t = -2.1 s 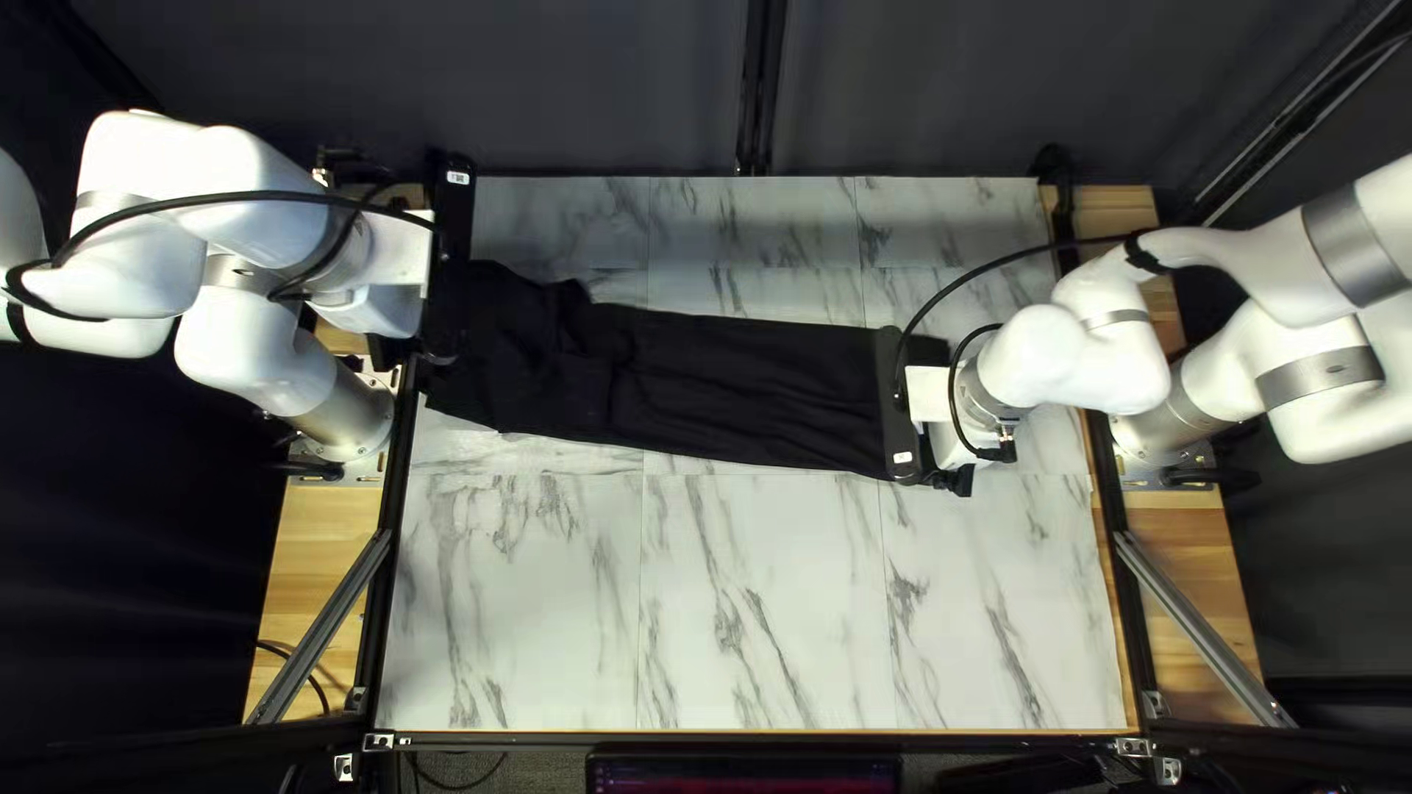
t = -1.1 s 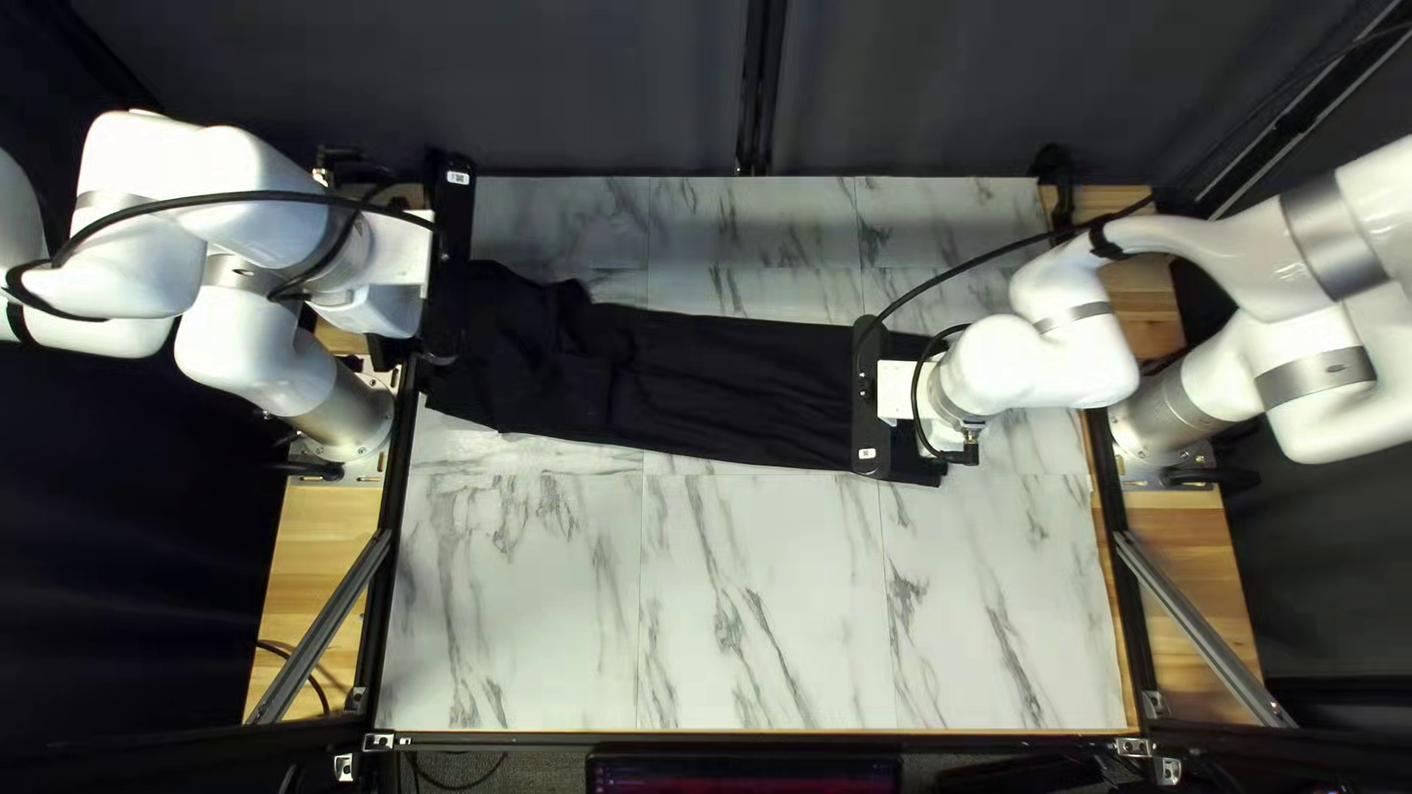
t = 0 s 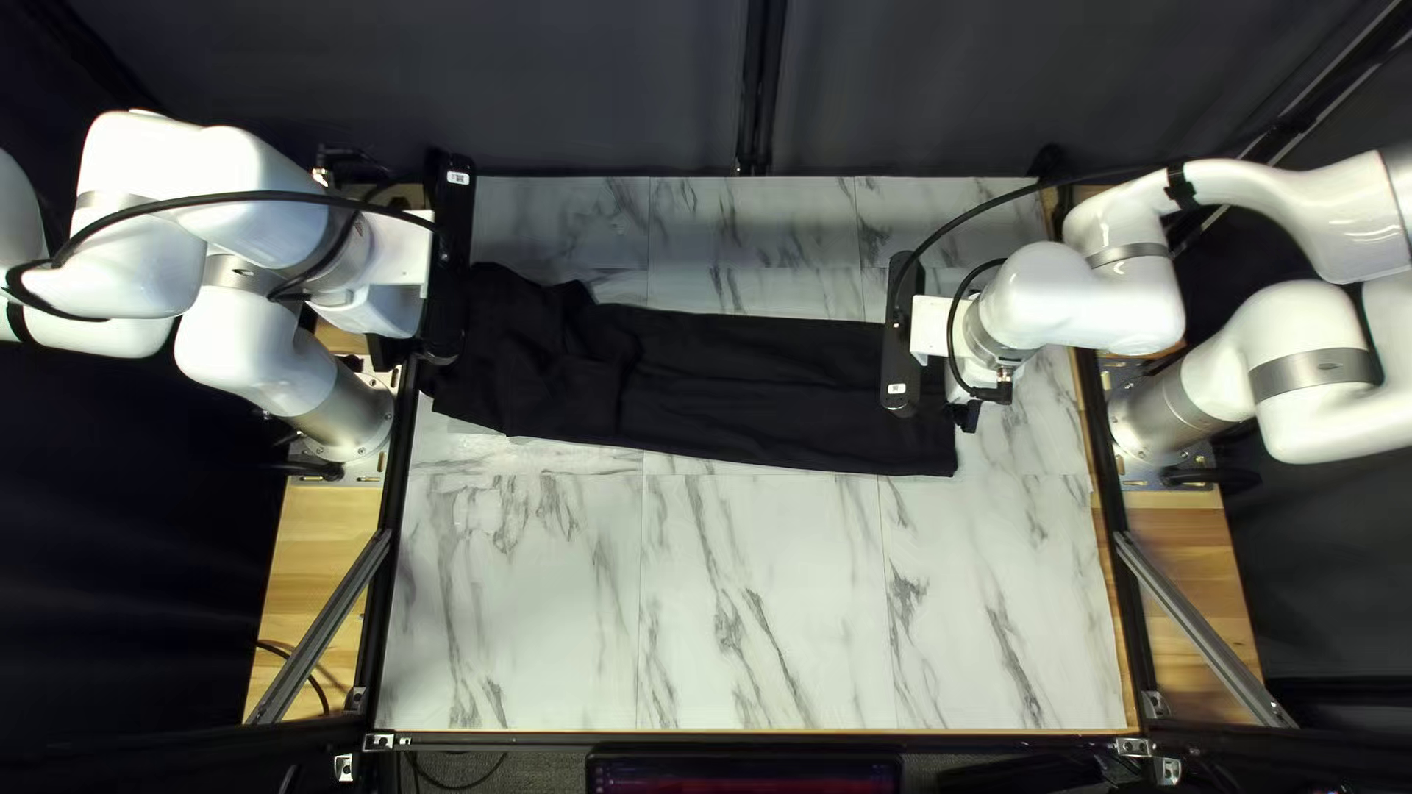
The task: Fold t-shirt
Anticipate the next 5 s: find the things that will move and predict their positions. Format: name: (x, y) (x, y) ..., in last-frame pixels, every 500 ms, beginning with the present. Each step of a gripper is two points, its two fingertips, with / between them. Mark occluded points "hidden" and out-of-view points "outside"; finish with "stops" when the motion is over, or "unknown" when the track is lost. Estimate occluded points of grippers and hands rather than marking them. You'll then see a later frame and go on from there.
right gripper: (940, 423)/(968, 428) (957, 381)/(985, 388) (984, 353)/(1017, 357) (986, 351)/(1019, 355) (960, 360)/(988, 360) (947, 361)/(972, 361) (952, 402)/(981, 398) (969, 423)/(1002, 422) (969, 459)/(1001, 461) (957, 465)/(985, 462) (942, 465)/(968, 456)

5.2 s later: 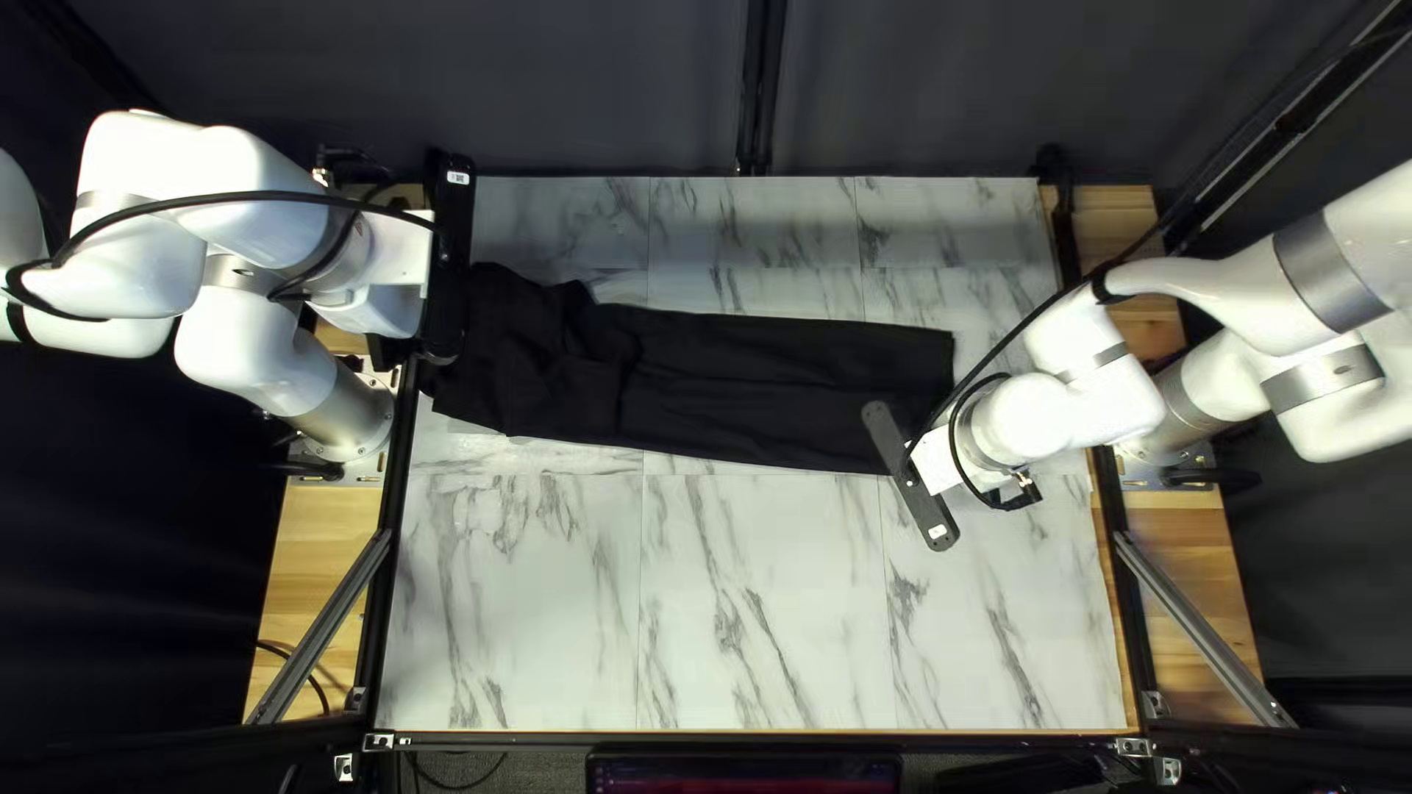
right gripper: (938, 465)/(962, 454) (935, 462)/(953, 454) (927, 459)/(936, 455) (881, 451)/(890, 447) (847, 442)/(857, 437) (862, 418)/(880, 410) (878, 394)/(904, 383) (886, 361)/(914, 349) (878, 350)/(906, 339) (875, 352)/(901, 344) (871, 352)/(895, 348)

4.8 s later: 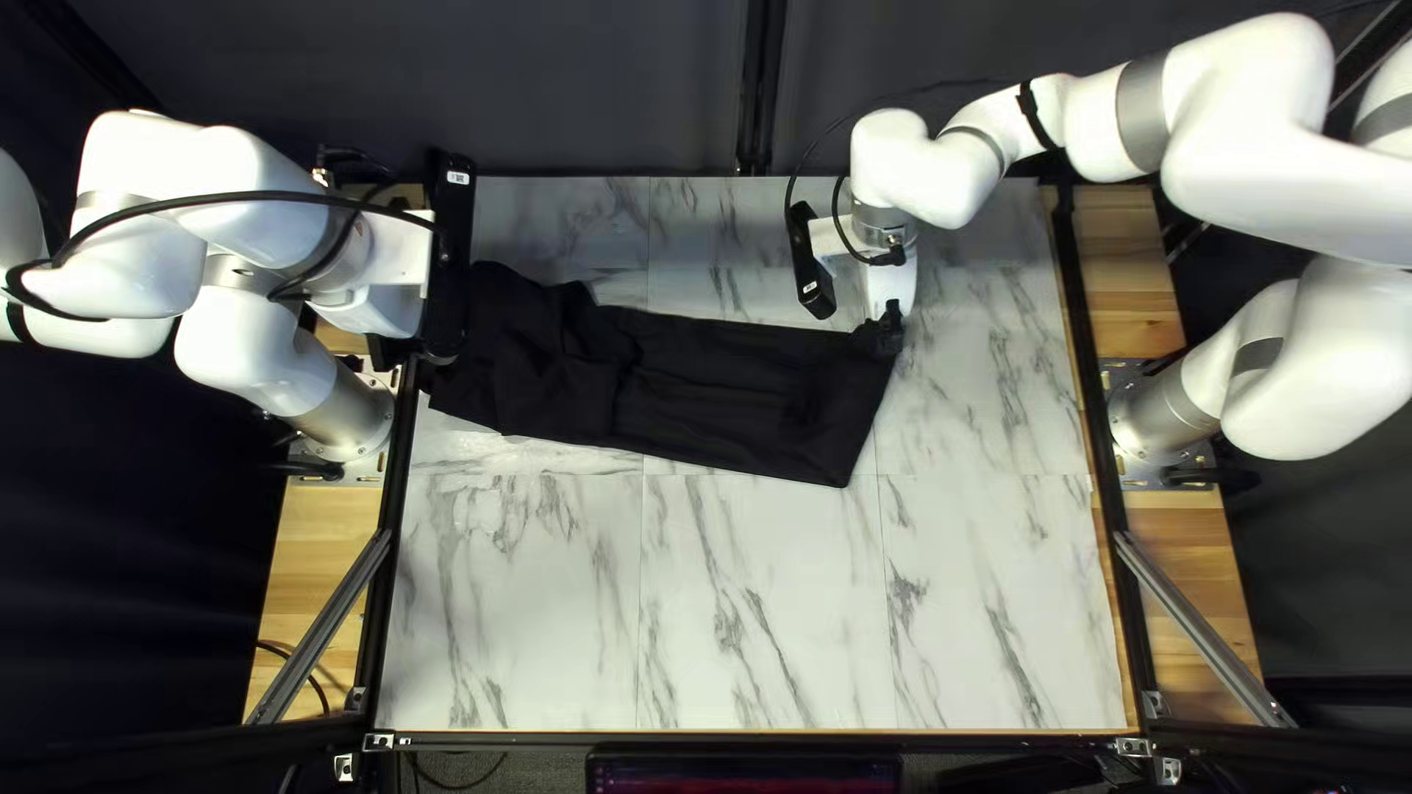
right gripper: (871, 351)/(896, 346) (869, 353)/(894, 351) (878, 346)/(887, 344) (868, 345)/(877, 342) (858, 344)/(867, 340) (835, 348)/(844, 343) (808, 353)/(816, 348) (814, 374)/(828, 366) (820, 394)/(840, 383) (811, 419)/(837, 410) (783, 450)/(812, 448)

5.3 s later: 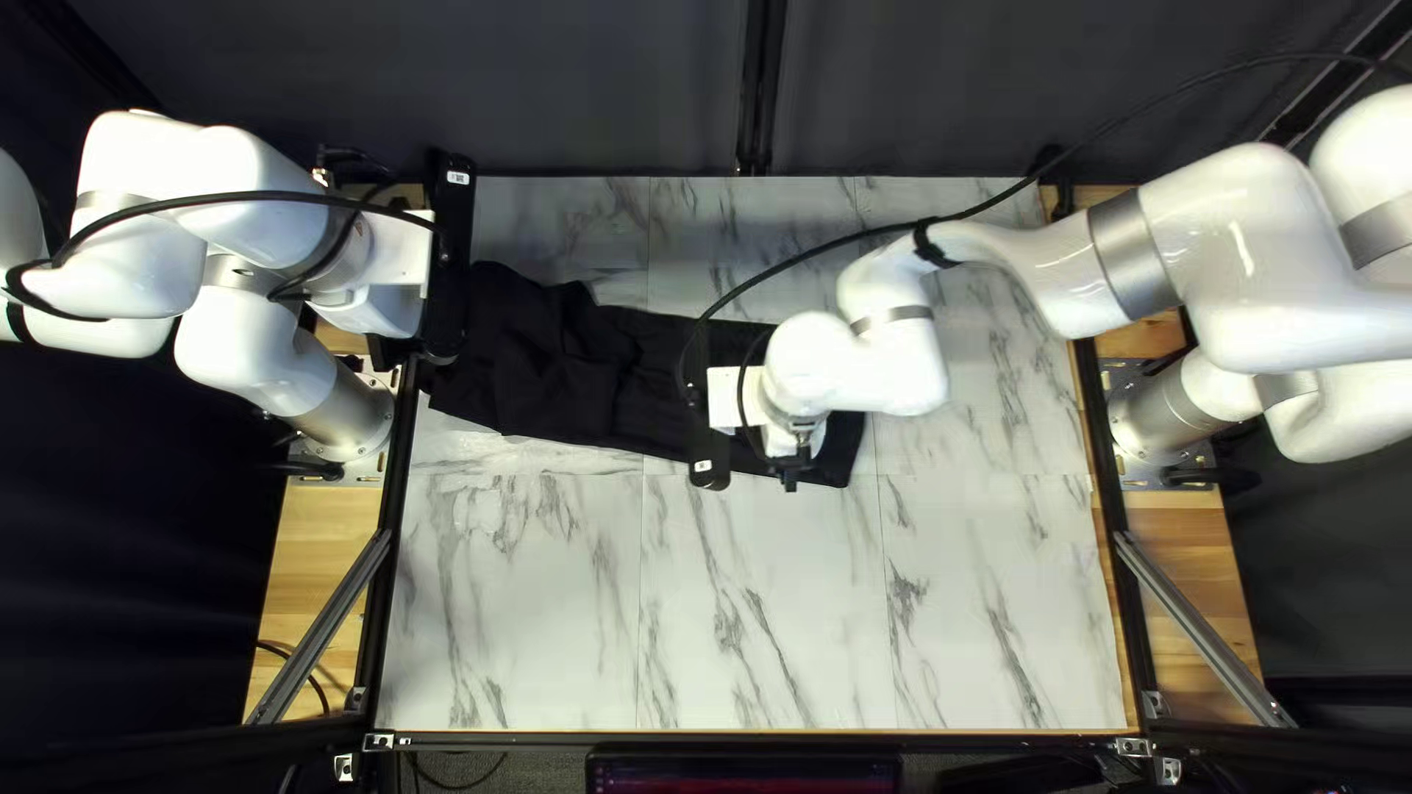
right gripper: (768, 468)/(799, 470) (757, 466)/(786, 472) (739, 463)/(766, 474) (736, 462)/(760, 476) (735, 461)/(755, 475) (737, 460)/(752, 470) (739, 459)/(748, 465) (735, 463)/(744, 470) (717, 468)/(726, 474) (693, 460)/(702, 467) (683, 462)/(702, 476)

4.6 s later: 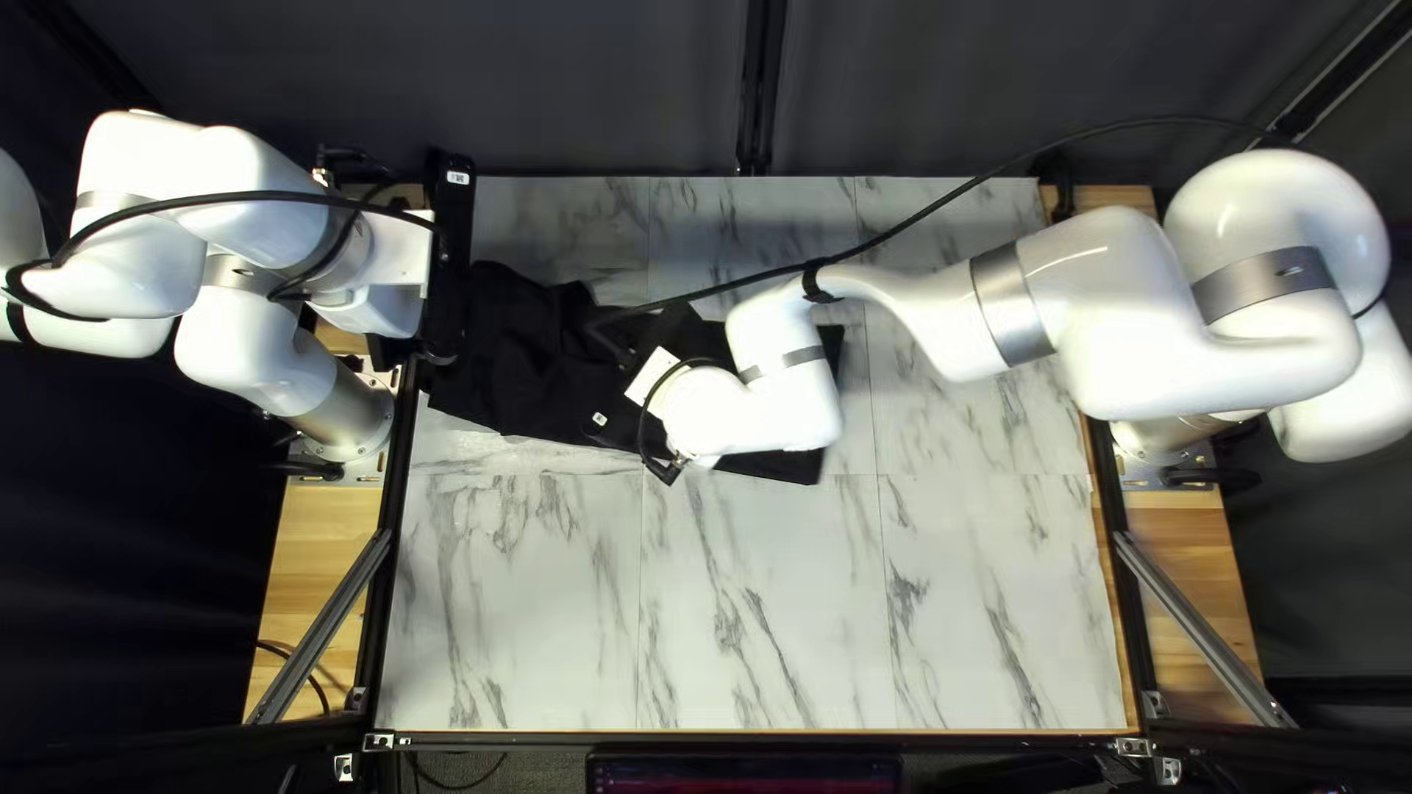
right gripper: (688, 459)/(697, 465) (682, 463)/(703, 478) (730, 404)/(757, 417) (747, 362)/(774, 371) (758, 341)/(785, 347) (755, 342)/(780, 345) (752, 343)/(770, 345) (754, 339)/(762, 341) (734, 333)/(742, 335) (702, 333)/(711, 335) (680, 334)/(689, 336)

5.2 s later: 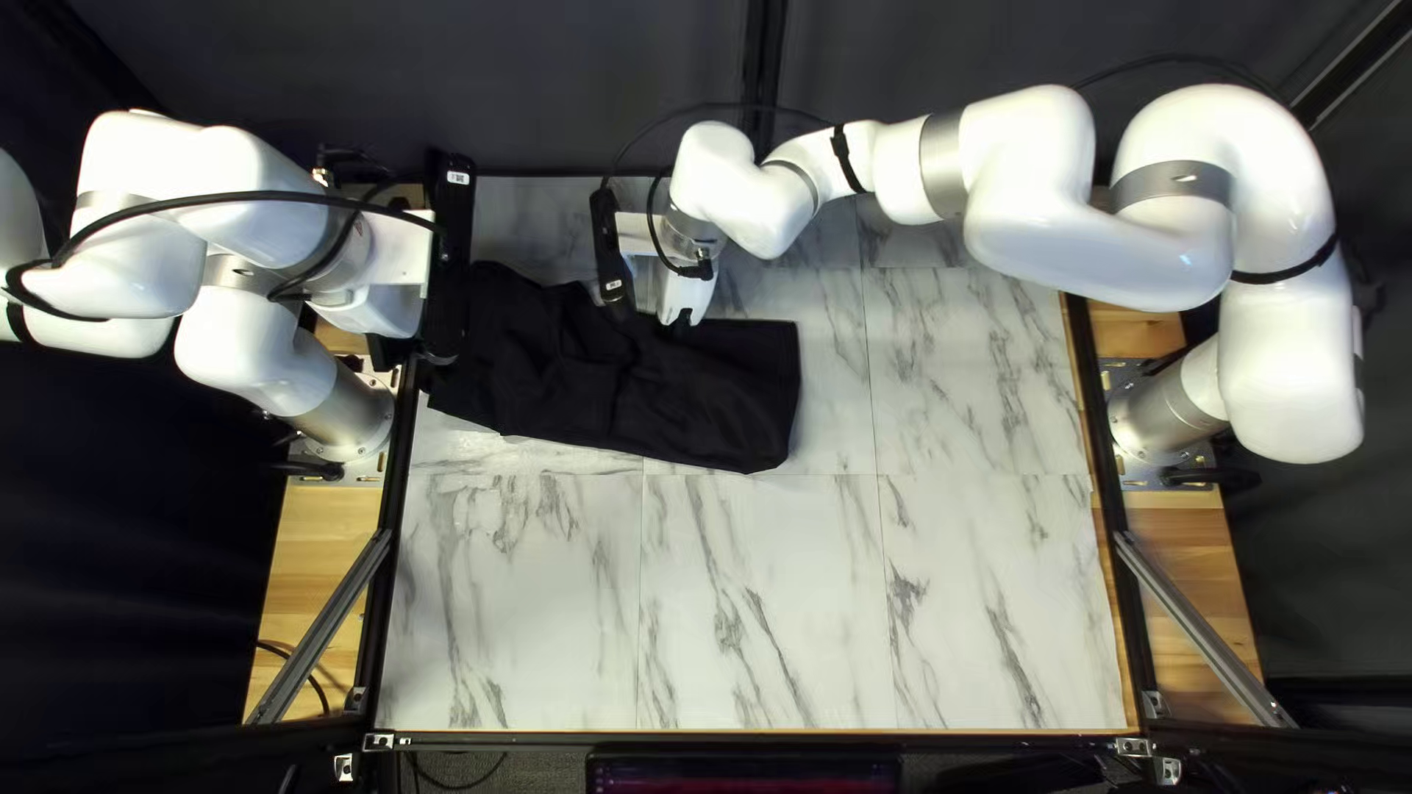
right gripper: (673, 335)/(682, 337) (680, 344)/(704, 348) (679, 388)/(705, 395) (678, 433)/(706, 441) (680, 458)/(709, 464) (684, 458)/(713, 461) (687, 458)/(715, 458) (688, 461)/(715, 457) (687, 461)/(703, 458) (681, 459)/(690, 457) (667, 453)/(676, 452)

